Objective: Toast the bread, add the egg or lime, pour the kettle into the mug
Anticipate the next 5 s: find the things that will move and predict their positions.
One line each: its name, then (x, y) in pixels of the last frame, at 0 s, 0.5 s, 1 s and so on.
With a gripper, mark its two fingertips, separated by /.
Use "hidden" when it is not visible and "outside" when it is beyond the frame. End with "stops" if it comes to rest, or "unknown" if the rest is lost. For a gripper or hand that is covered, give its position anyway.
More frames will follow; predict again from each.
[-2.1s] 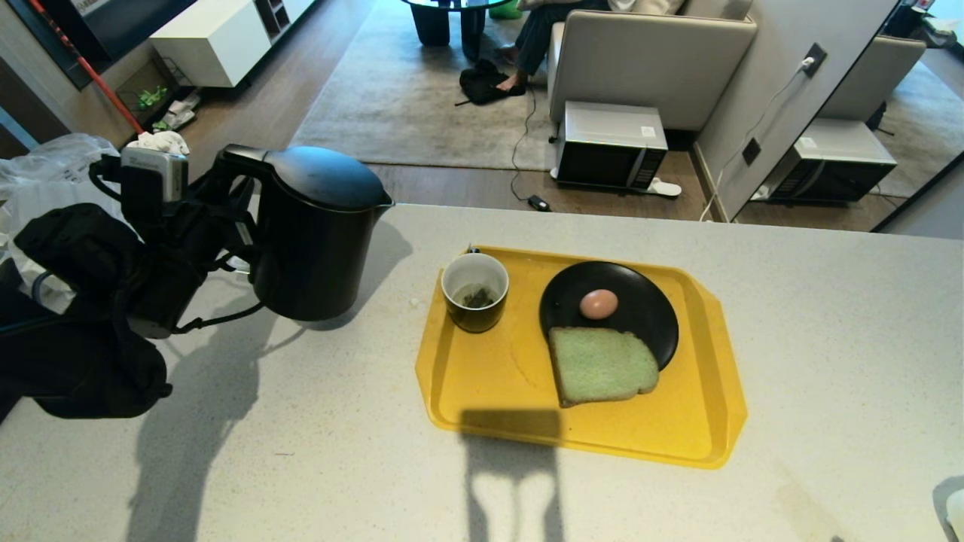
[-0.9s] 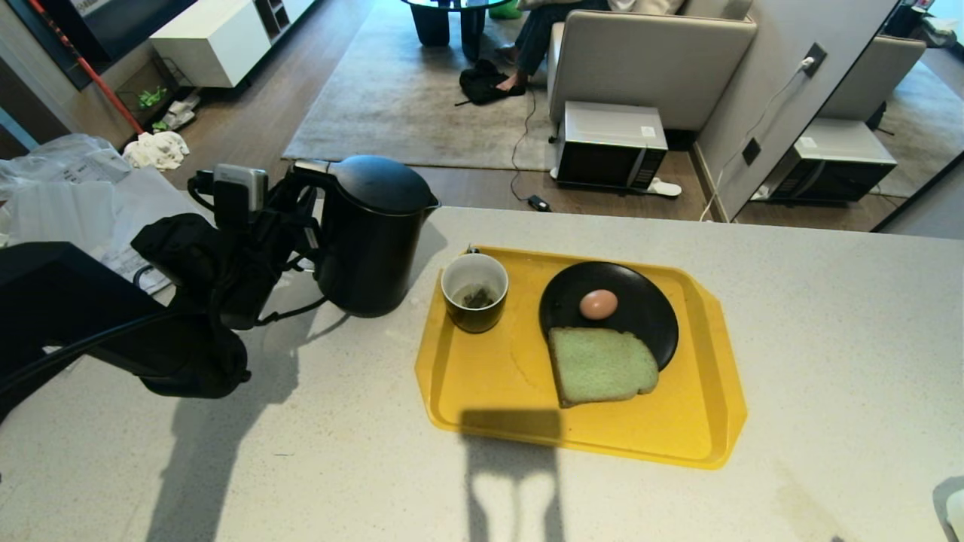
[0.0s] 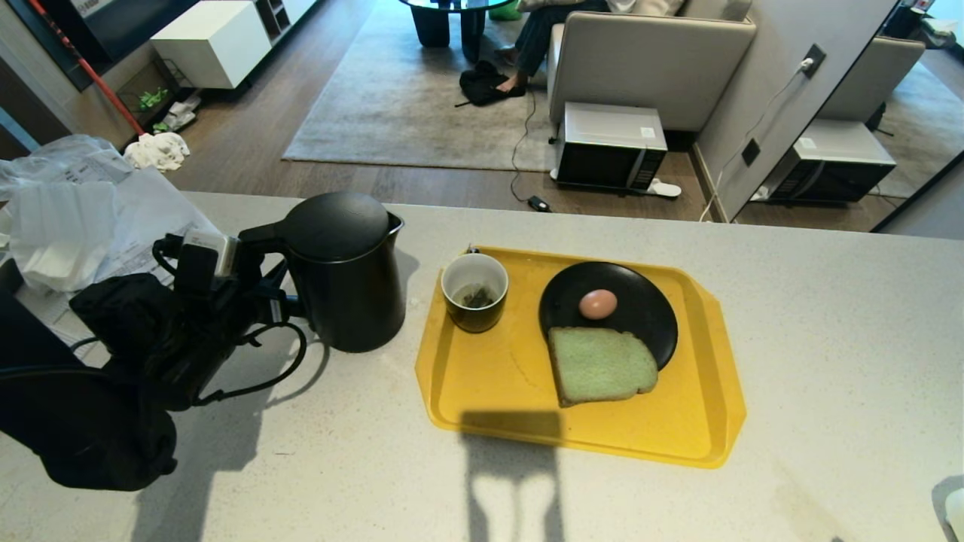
black electric kettle: (337, 269) (325, 272) (320, 273) stops
robot's left gripper: (264, 261)/(283, 265) (250, 266)/(269, 269) (246, 264)/(264, 267) (226, 268)/(275, 277) (198, 285)/(269, 300) (173, 279)/(248, 296) (194, 216)/(198, 217) (183, 119)/(185, 120) (220, 178)/(222, 178) (260, 223)/(262, 223) (292, 251)/(293, 251)

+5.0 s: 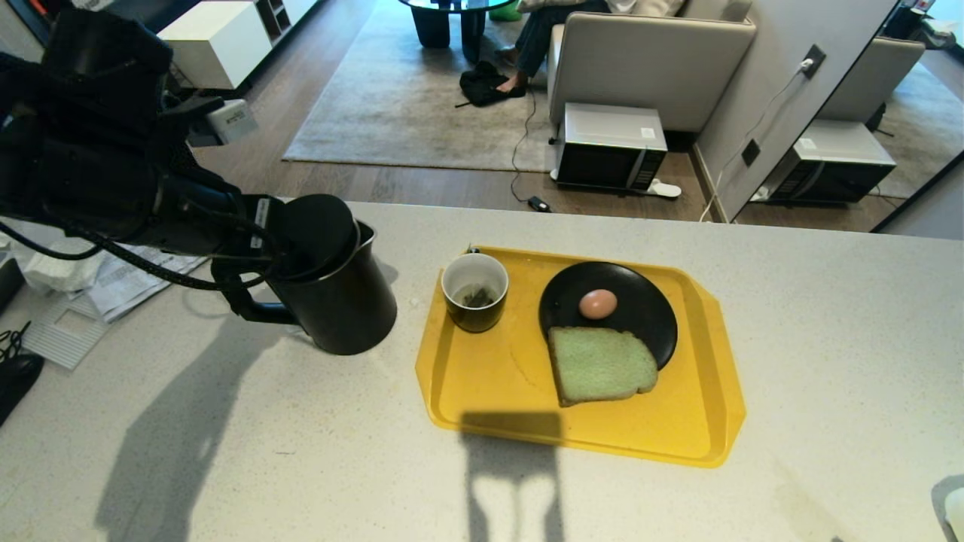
robot's left gripper: (292, 251)/(293, 251) (313, 260)/(314, 260) (306, 239)/(307, 239) (305, 178)/(306, 178) (354, 136)/(356, 137) (151, 240)/(153, 241) outside outside outside outside outside

